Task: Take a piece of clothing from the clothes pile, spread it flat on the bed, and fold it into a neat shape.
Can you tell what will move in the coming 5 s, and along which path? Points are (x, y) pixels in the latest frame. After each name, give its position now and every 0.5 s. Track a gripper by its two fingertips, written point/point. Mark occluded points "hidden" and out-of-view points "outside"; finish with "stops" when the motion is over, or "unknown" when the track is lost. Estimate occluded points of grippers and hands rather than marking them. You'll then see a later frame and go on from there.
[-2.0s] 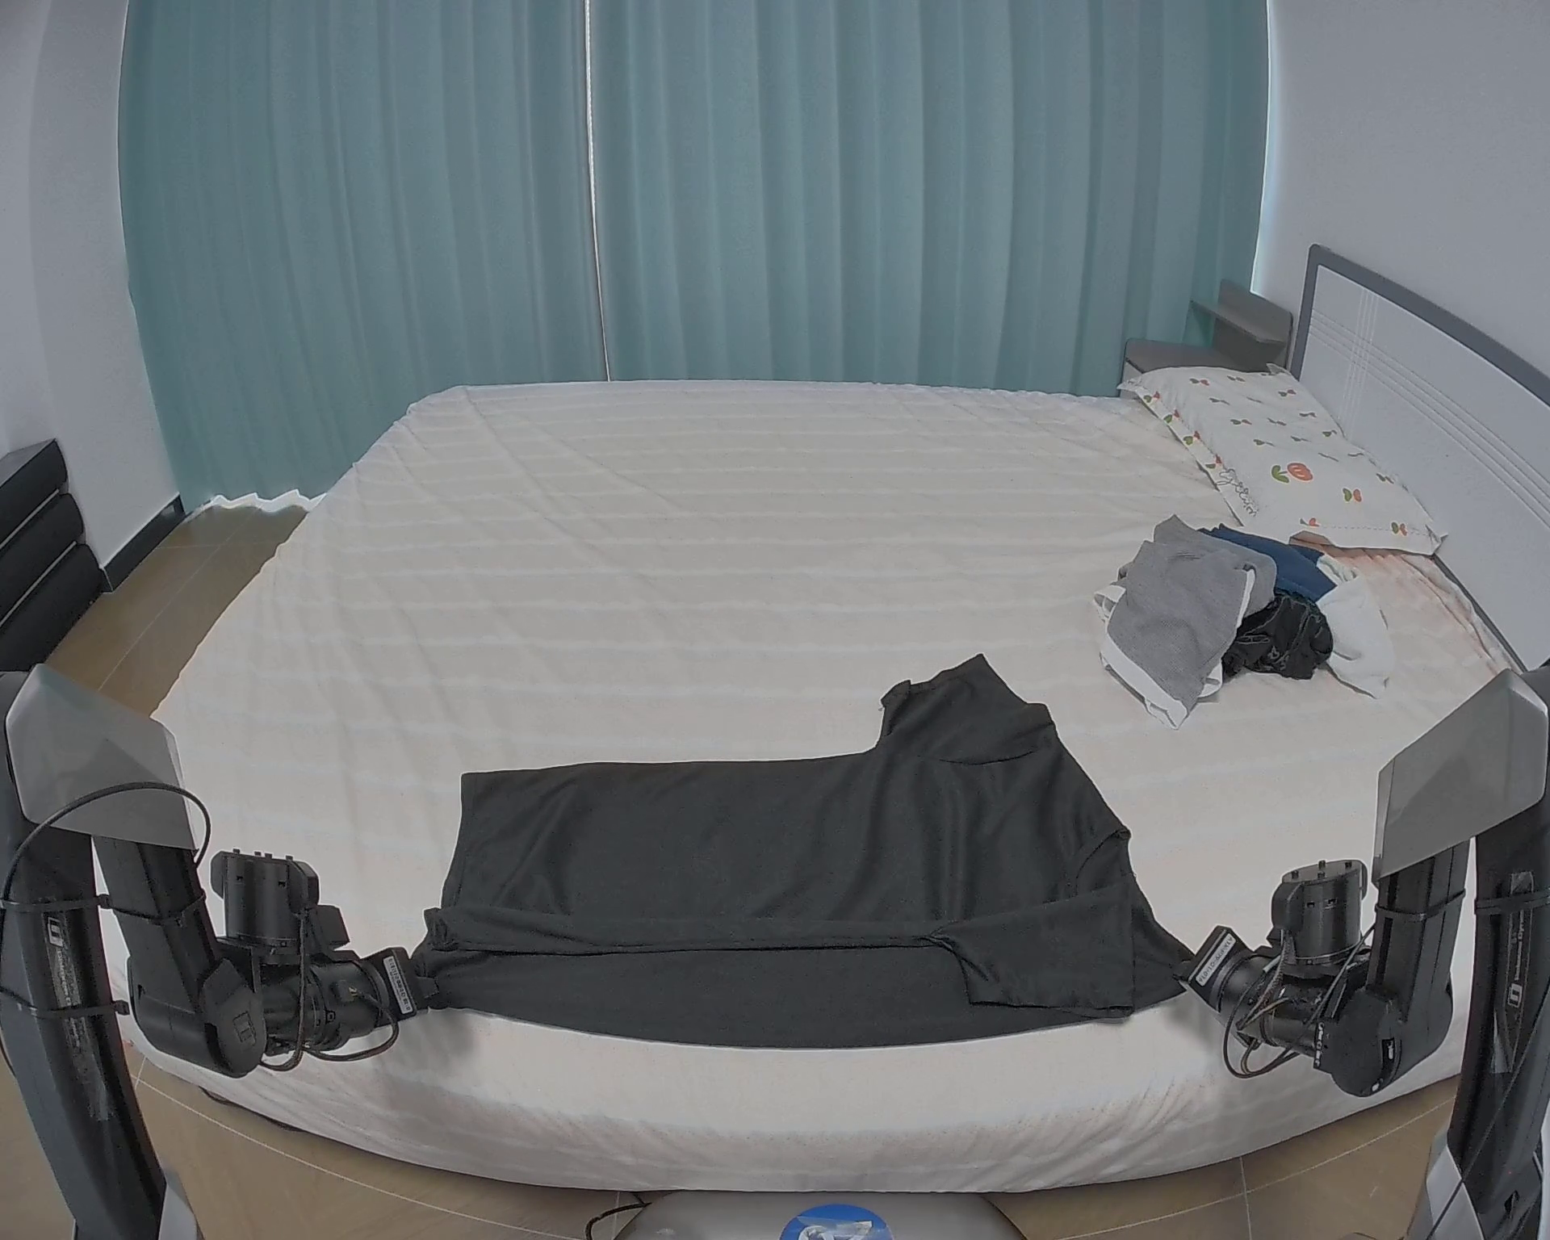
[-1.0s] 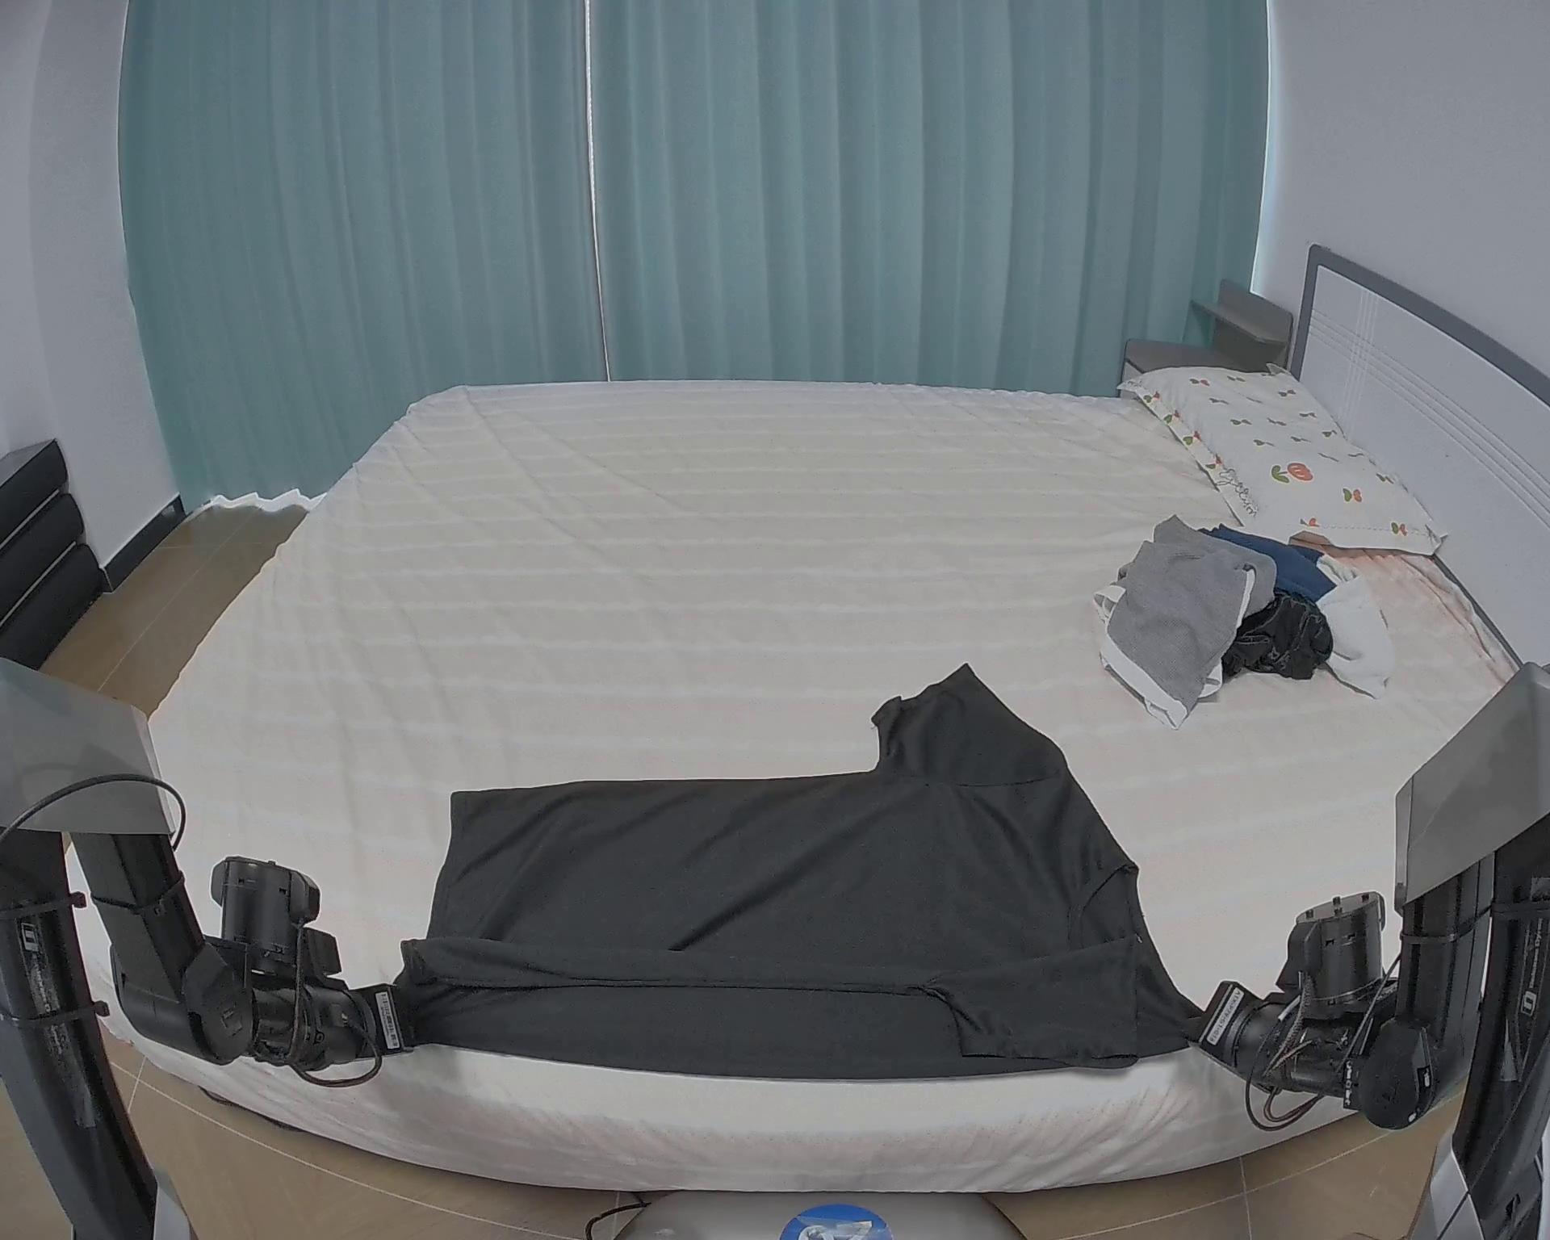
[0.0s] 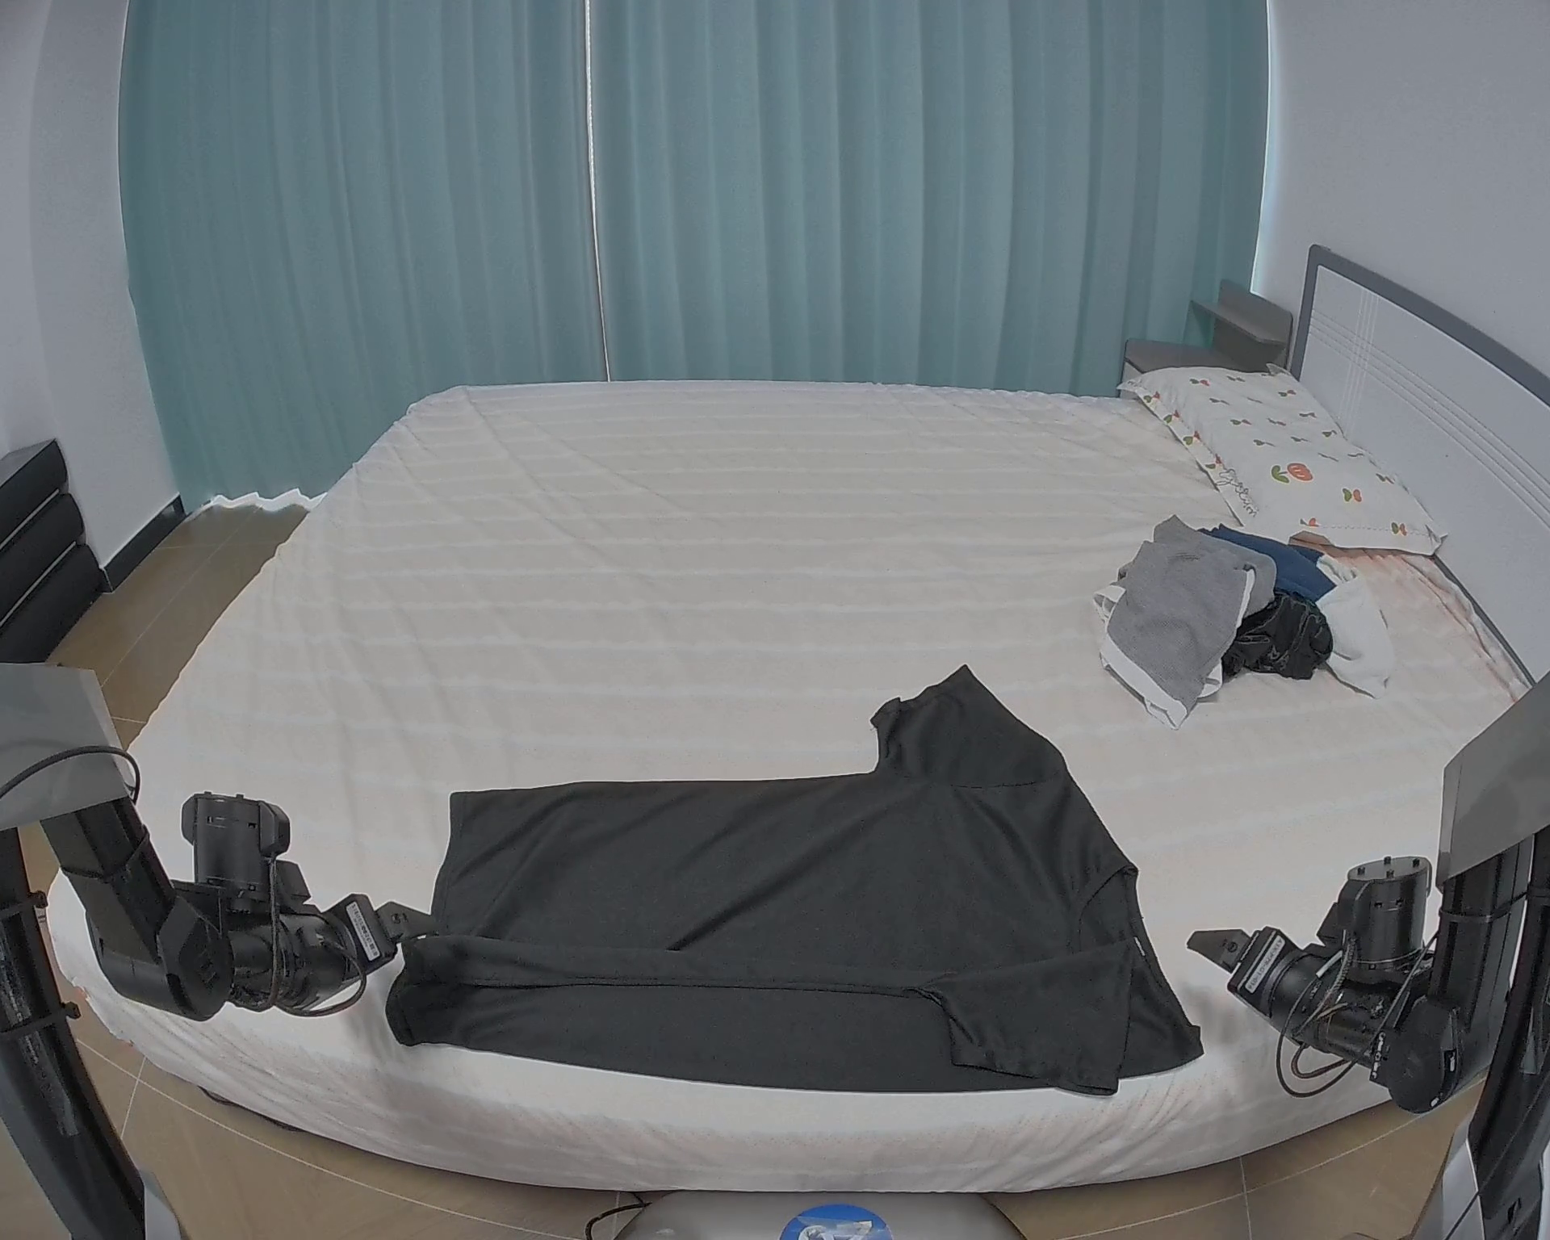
robot's left gripper: (357, 972)/(434, 926) (406, 965)/(468, 928) (426, 907)/(430, 904) (421, 903)/(424, 899) (420, 908)/(425, 903) (393, 942)/(458, 874) stops
robot's right gripper: (1200, 935)/(1262, 989) (1205, 936)/(1266, 990) (1202, 937)/(1263, 992) (1203, 932)/(1263, 988) (1167, 878)/(1229, 932) (1088, 919)/(1160, 964) (1074, 939)/(1146, 977) (1078, 943)/(1126, 969) (1123, 935)/(1127, 937) (1135, 920)/(1139, 922) (1102, 890)/(1163, 930)

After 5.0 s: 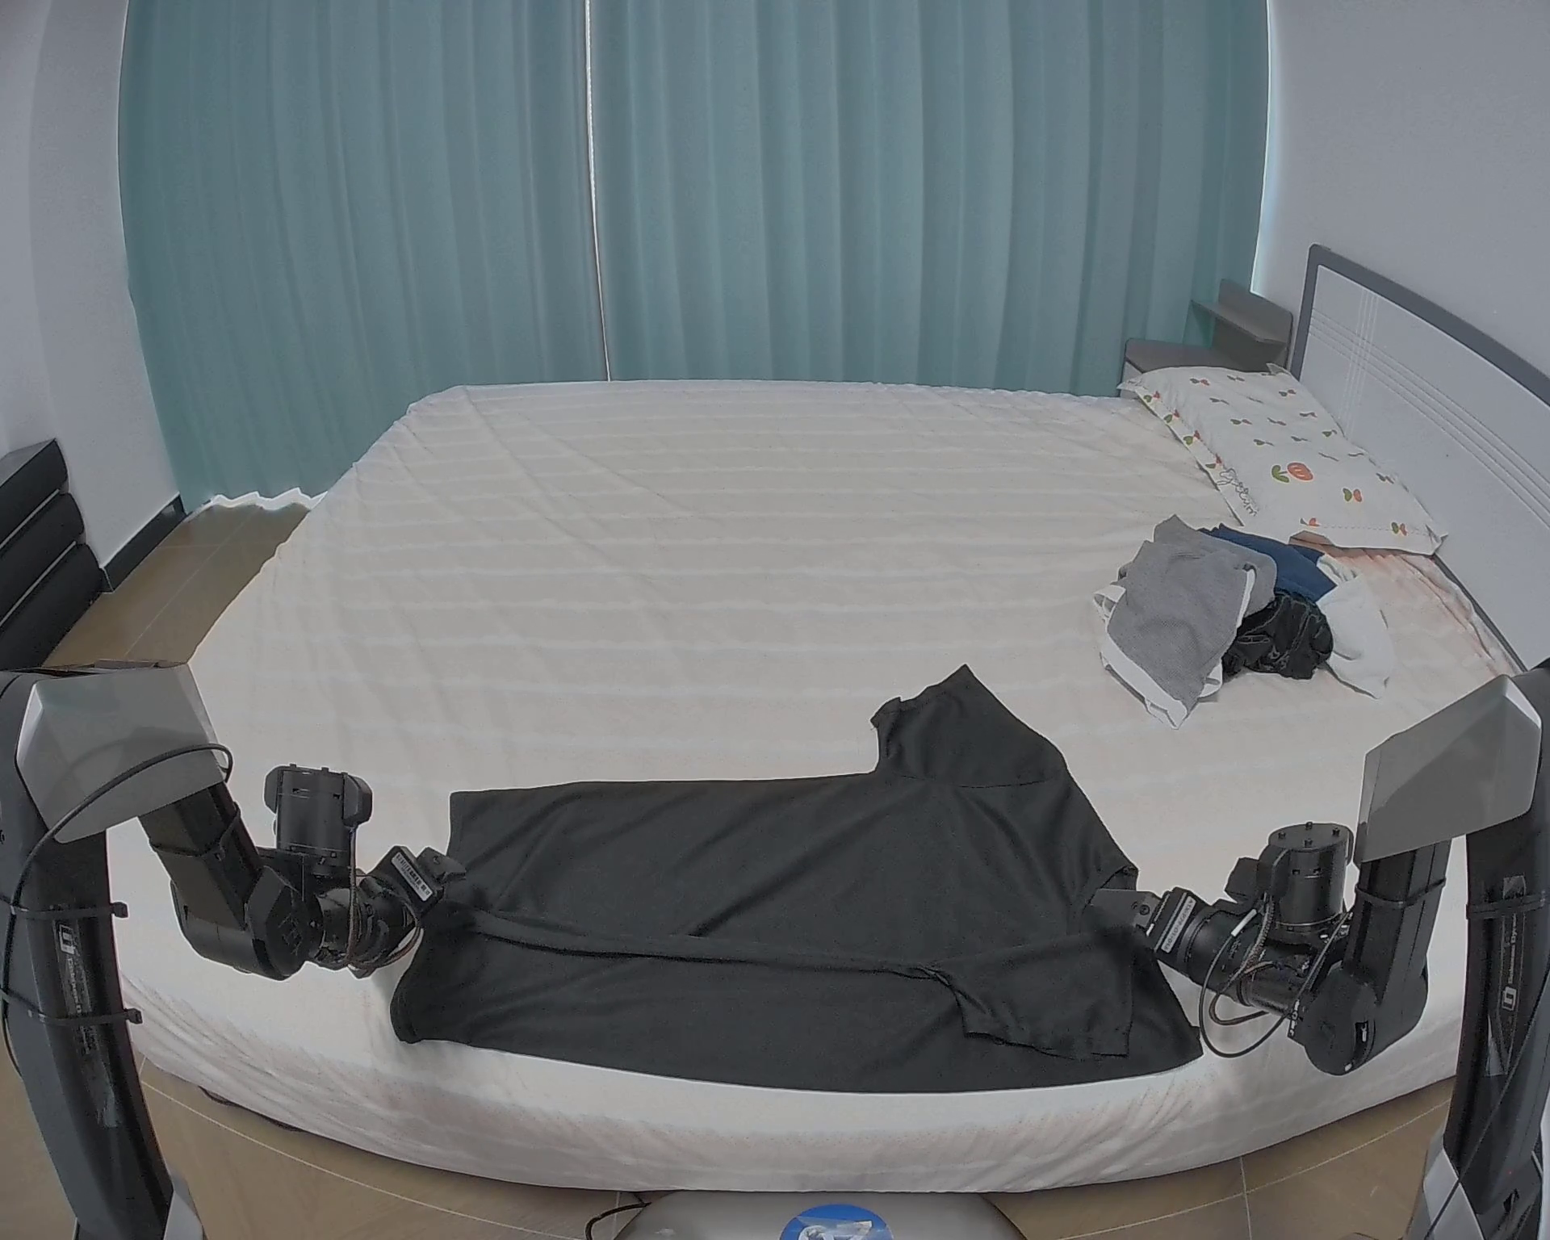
black T-shirt: (809, 918) (809, 918) (809, 918) (809, 918) (809, 918) (809, 918) (809, 918) (809, 918) (809, 922) (808, 942) (807, 963)
robot's left gripper: (396, 939)/(460, 871) (434, 903)/(453, 885) (428, 903)/(432, 899) (423, 903)/(427, 900) (423, 902)/(427, 898) (423, 900)/(427, 897) (418, 904)/(422, 900) (403, 922)/(428, 898) (378, 929)/(443, 862) (373, 915)/(433, 843) (377, 892)/(436, 818)
robot's right gripper: (1102, 890)/(1163, 930) (1103, 898)/(1167, 940) (1108, 892)/(1172, 932) (1088, 887)/(1152, 923) (1075, 886)/(1141, 922) (1089, 894)/(1133, 919) (1120, 899)/(1124, 901) (1108, 891)/(1130, 904) (1141, 827)/(1191, 886) (1164, 813)/(1211, 876) (1157, 823)/(1205, 885)

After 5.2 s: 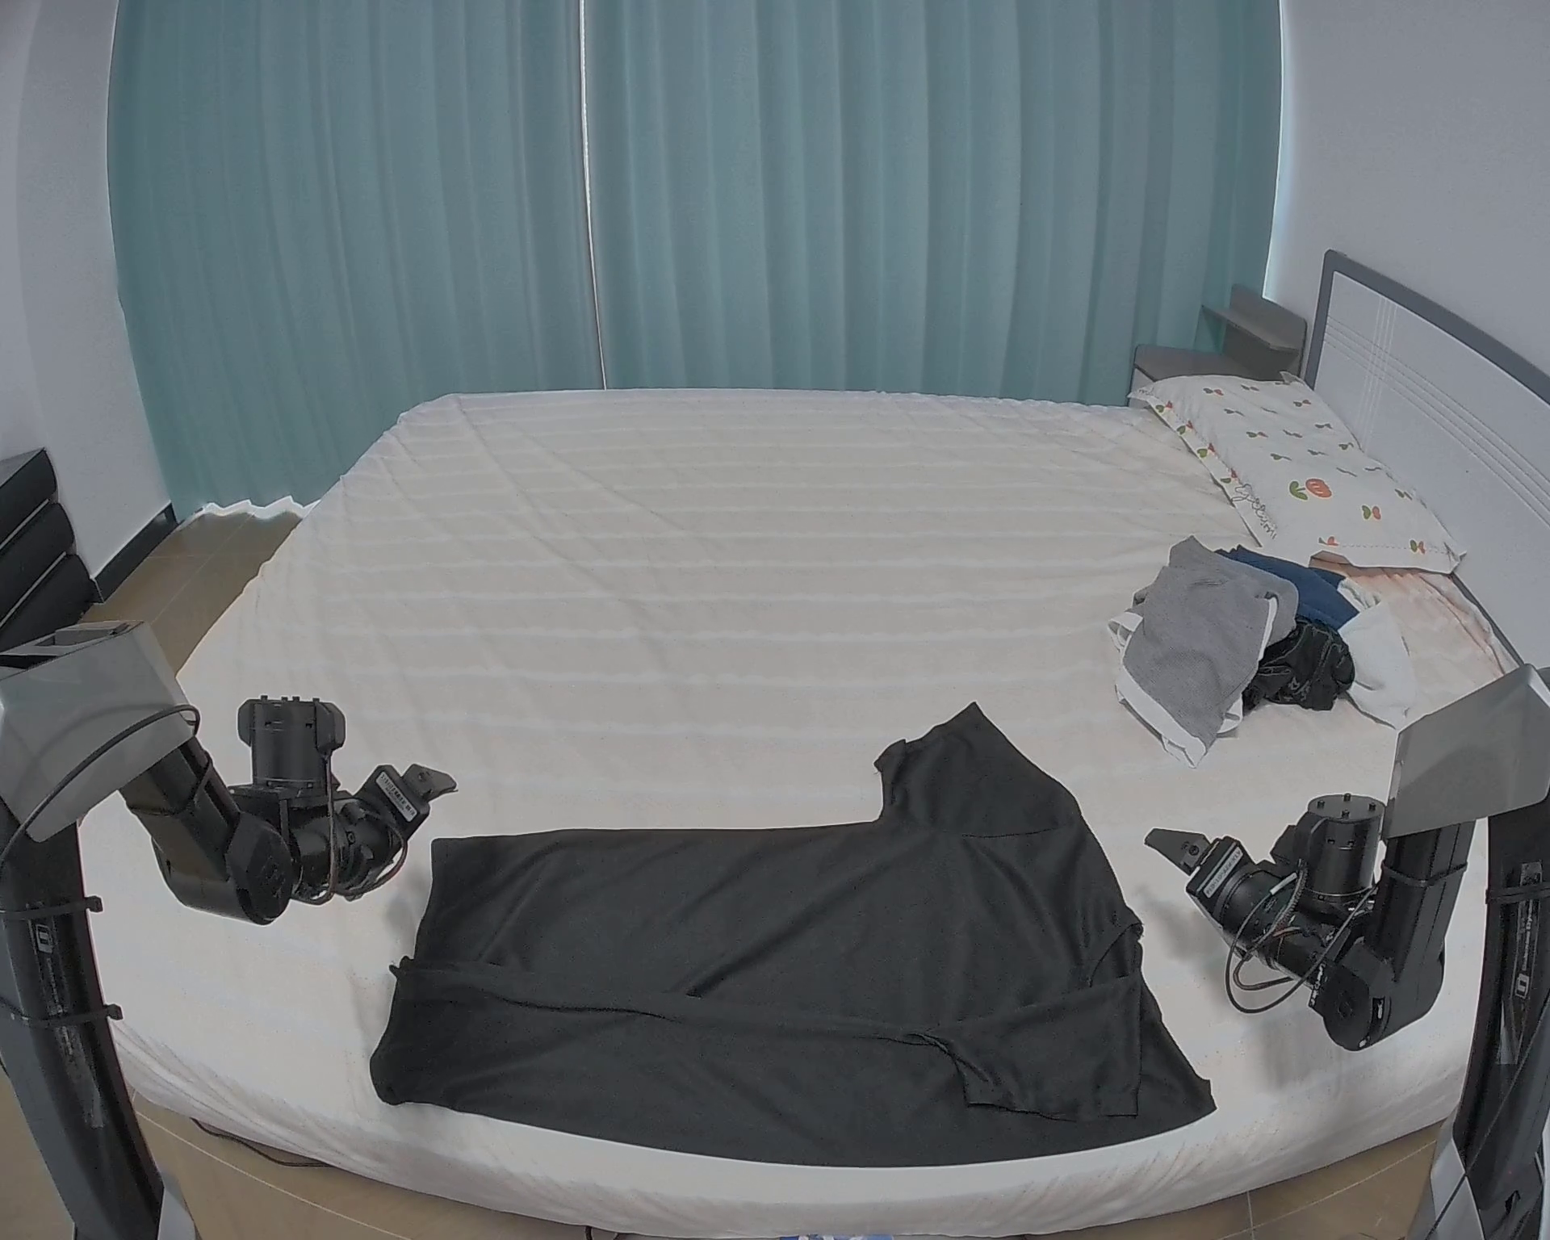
robot's left gripper: (388, 856)/(448, 784) (403, 858)/(472, 803) (427, 860)/(495, 810) (433, 805)/(436, 802) (404, 796)/(407, 792) (407, 806)/(410, 802) (408, 808)/(411, 804) (406, 807)/(410, 803) (400, 800)/(403, 796) (385, 779)/(387, 775) (390, 791)/(393, 787)
robot's right gripper: (1155, 830)/(1203, 892) (1148, 851)/(1198, 911) (1137, 861)/(1188, 919) (1128, 823)/(1186, 875) (1069, 765)/(1140, 807) (1019, 736)/(1094, 770) (1039, 770)/(1063, 781) (1066, 760)/(1070, 763) (1076, 736)/(1080, 738) (1097, 722)/(1100, 724) (1106, 741)/(1110, 744)

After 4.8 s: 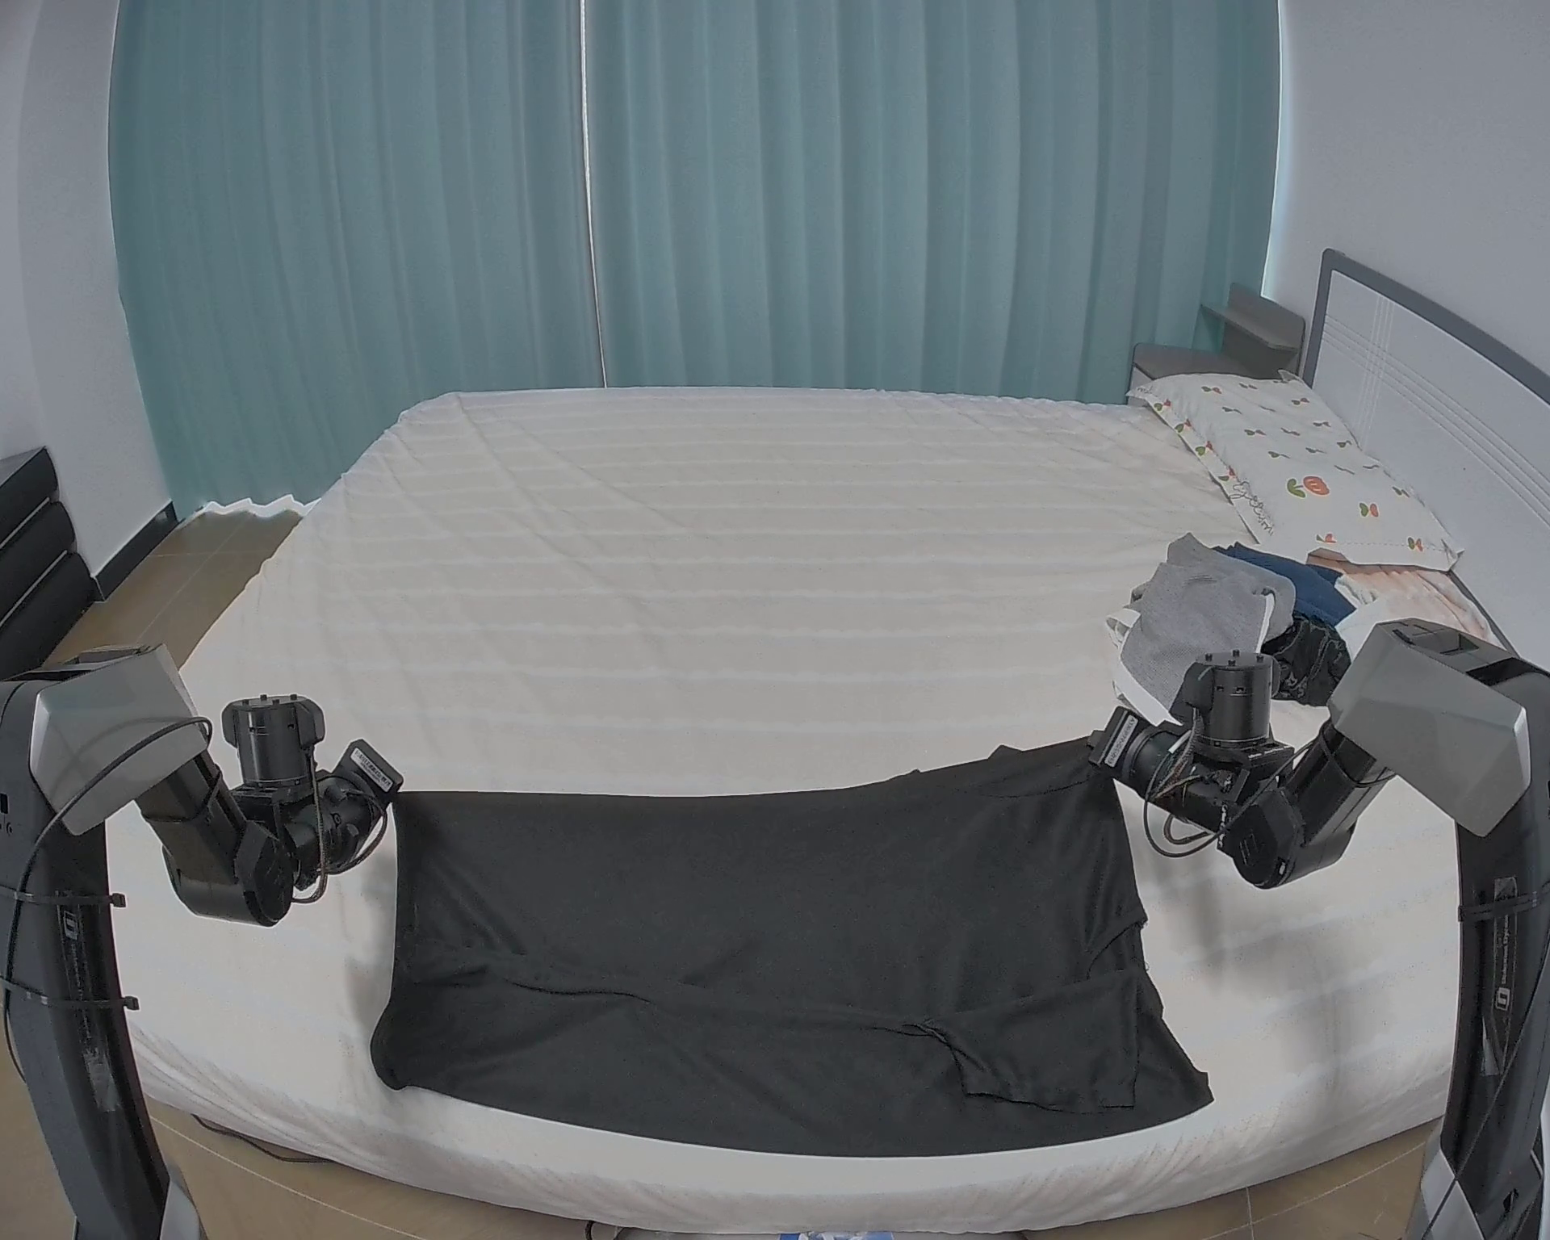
black T-shirt: (787, 957) (790, 975) (793, 994) (796, 1011) stops
robot's left gripper: (388, 785)/(391, 781) (384, 805)/(387, 801) (382, 840)/(386, 837) (384, 899)/(388, 898) (382, 945)/(386, 946) (387, 959)/(392, 960) (389, 961)/(393, 962) (353, 952)/(429, 957) (324, 915)/(392, 901) (392, 883)/(454, 837) (401, 918)/(468, 873)
robot's right gripper: (1102, 731)/(1105, 733) (1115, 761)/(1118, 763) (1125, 822)/(1129, 824) (1137, 907)/(1141, 908) (1143, 940)/(1147, 941) (1141, 987)/(1145, 987) (1145, 994)/(1149, 995) (1115, 963)/(1190, 972) (1142, 912)/(1210, 935) (1126, 889)/(1184, 931) (1118, 887)/(1175, 930)

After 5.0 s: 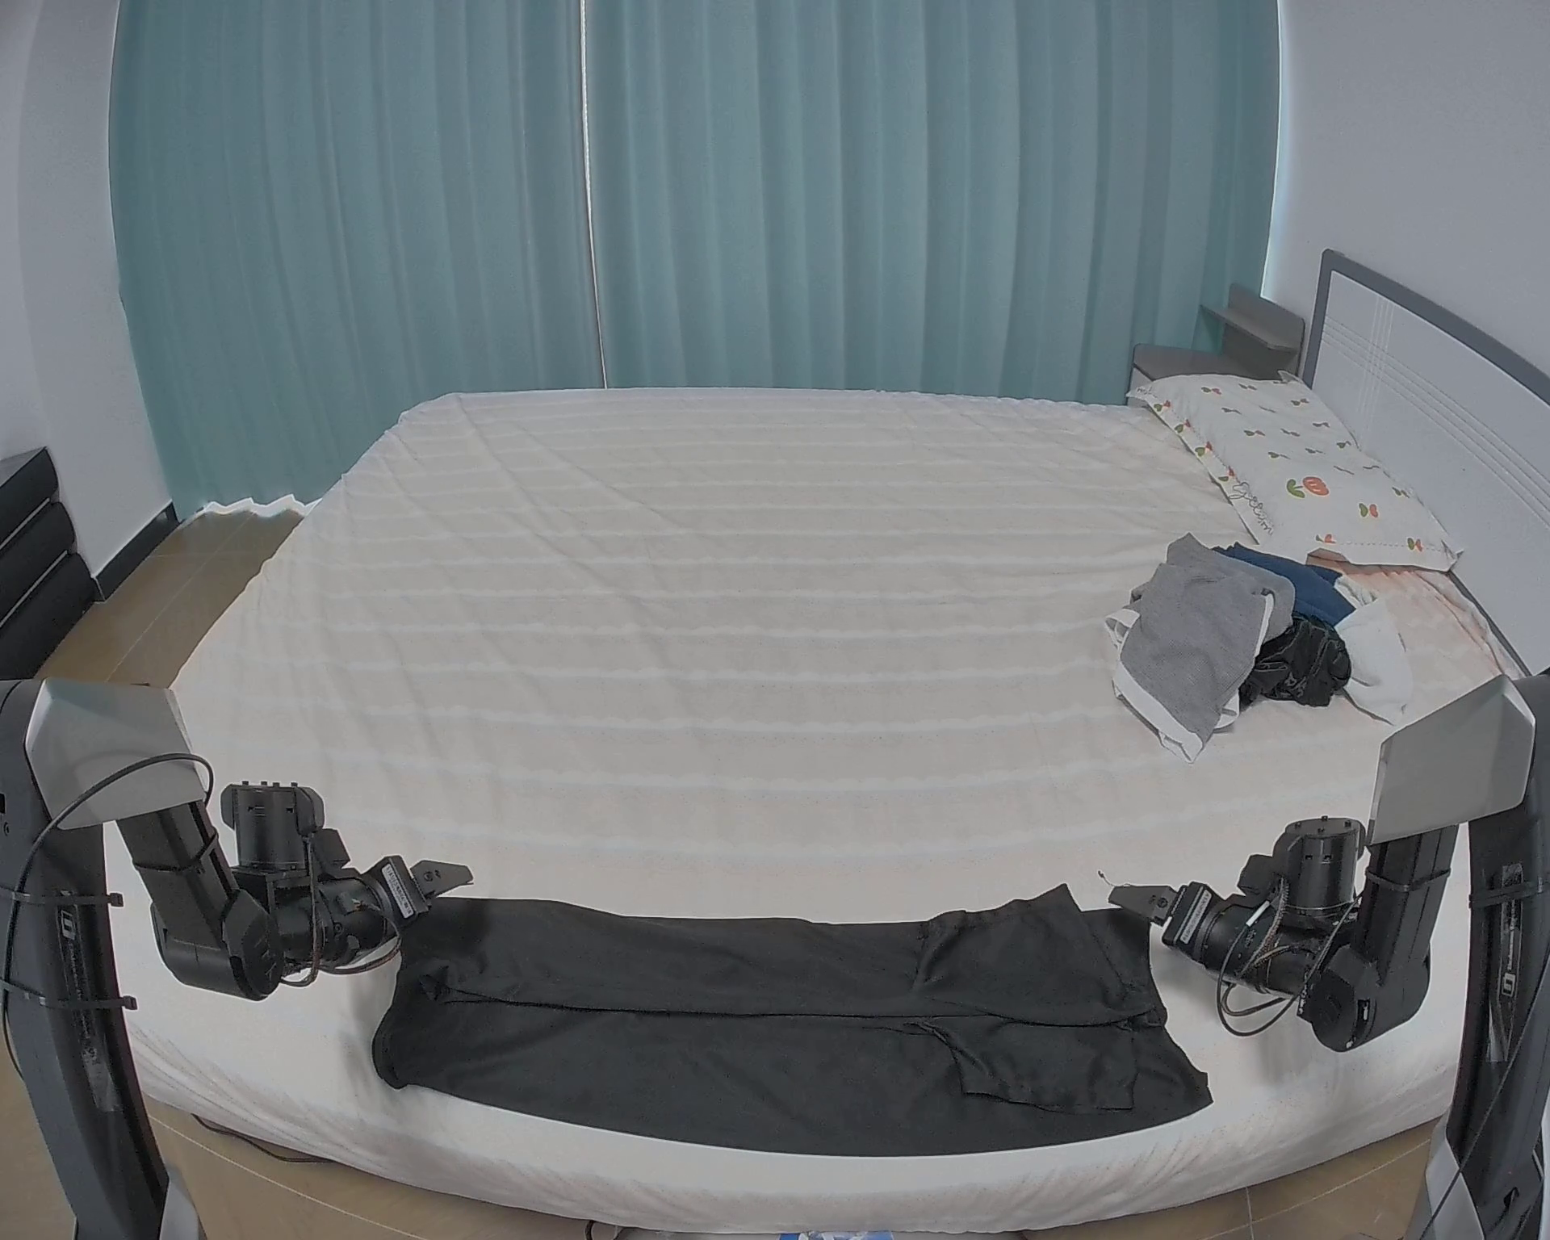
black T-shirt: (794, 1022) (797, 1012) (799, 1001) stops
robot's left gripper: (401, 918)/(468, 873) (429, 908)/(444, 898) (430, 904)/(435, 901) (422, 881)/(427, 878) (434, 876)/(438, 872) (414, 897)/(467, 860) (406, 905)/(469, 852) stops
robot's right gripper: (1118, 887)/(1175, 930) (1111, 883)/(1168, 926) (1127, 902)/(1131, 905) (1148, 856)/(1152, 860) (1149, 854)/(1152, 858) (1137, 856)/(1159, 875) (1130, 821)/(1188, 870) (1052, 831)/(1129, 863) (1042, 861)/(1125, 887) (1076, 892)/(1082, 894) (1102, 900)/(1106, 901)

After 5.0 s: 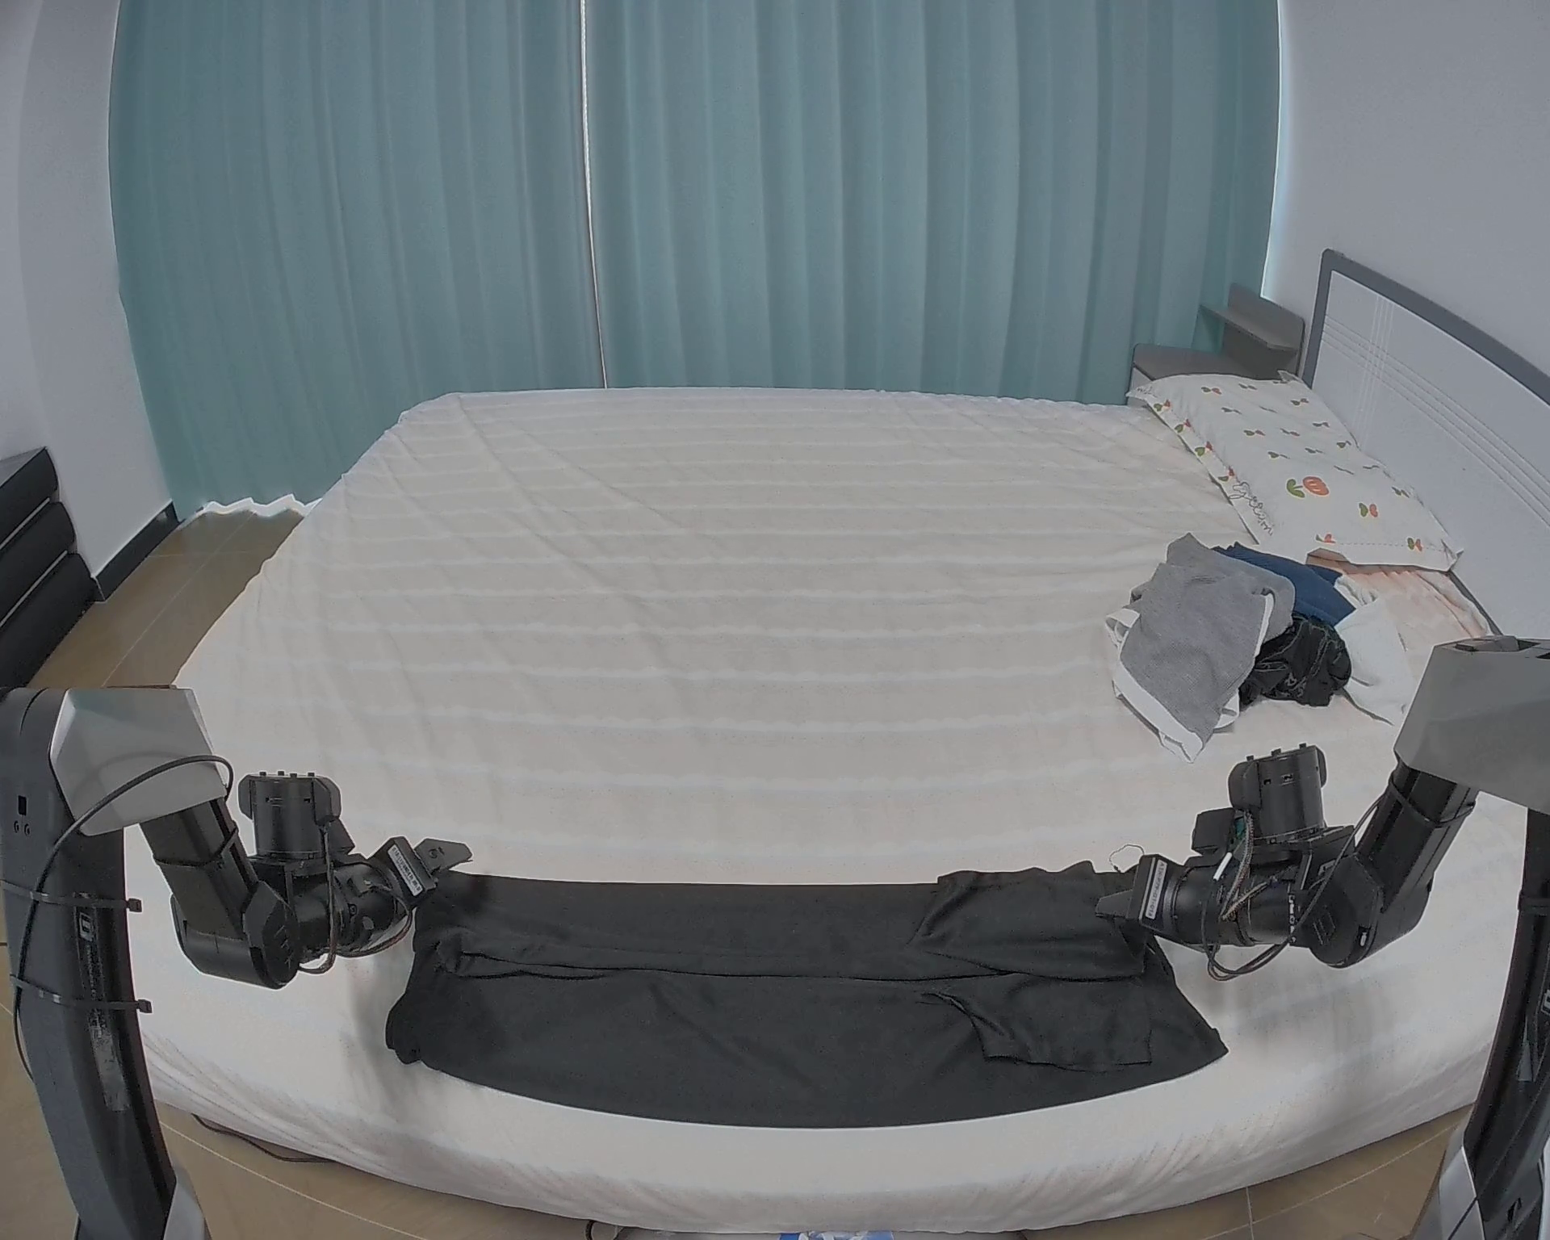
robot's left gripper: (402, 905)/(465, 851) (402, 905)/(465, 851) (402, 904)/(465, 851) (403, 905)/(466, 852) (403, 905)/(466, 852) (403, 906)/(466, 853) (403, 906)/(466, 853) (403, 906)/(466, 853) (401, 900)/(463, 845) (385, 888)/(452, 841) (400, 923)/(484, 910)
robot's right gripper: (1102, 900)/(1106, 901) (1109, 931)/(1113, 933) (1099, 953)/(1122, 959) (1069, 881)/(1143, 907) (1071, 901)/(1094, 910) (1070, 853)/(1074, 855) (1058, 851)/(1062, 852) (1027, 826)/(1098, 852) (1073, 840)/(1136, 903) (1082, 894)/(1140, 969) (1081, 927)/(1139, 996)

